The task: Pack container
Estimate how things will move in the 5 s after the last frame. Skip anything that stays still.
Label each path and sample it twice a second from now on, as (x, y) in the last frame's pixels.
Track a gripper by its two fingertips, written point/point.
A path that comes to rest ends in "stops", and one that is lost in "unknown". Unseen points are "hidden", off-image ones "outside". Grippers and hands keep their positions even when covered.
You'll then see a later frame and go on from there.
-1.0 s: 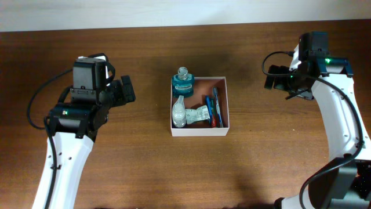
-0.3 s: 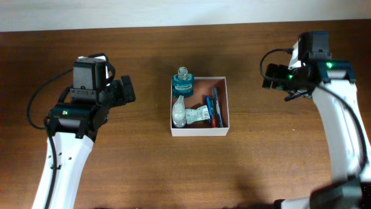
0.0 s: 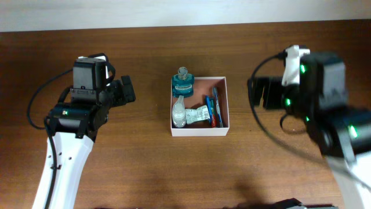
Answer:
robot's left gripper: (96, 90)/(128, 84) (96, 90)/(128, 84) (96, 90)/(128, 84) (96, 90)/(128, 84) (96, 90)/(128, 84) (96, 90)/(128, 84) (96, 90)/(128, 84) (92, 89)/(125, 83) (68, 122)/(106, 114) (88, 150)/(119, 144) (88, 132)/(118, 128)
robot's right gripper: (248, 83)/(281, 81) (268, 132)/(303, 123) (270, 125)/(301, 122) (266, 121)/(297, 119) (260, 126)/(290, 124) stops

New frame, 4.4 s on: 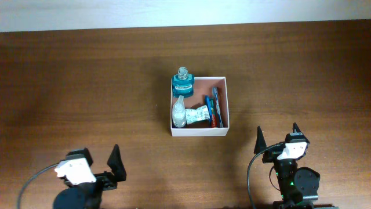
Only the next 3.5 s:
robot's left gripper: (84, 151)/(117, 145) (89, 134)/(119, 129) (90, 132)/(122, 129) (96, 133)/(128, 133) stops

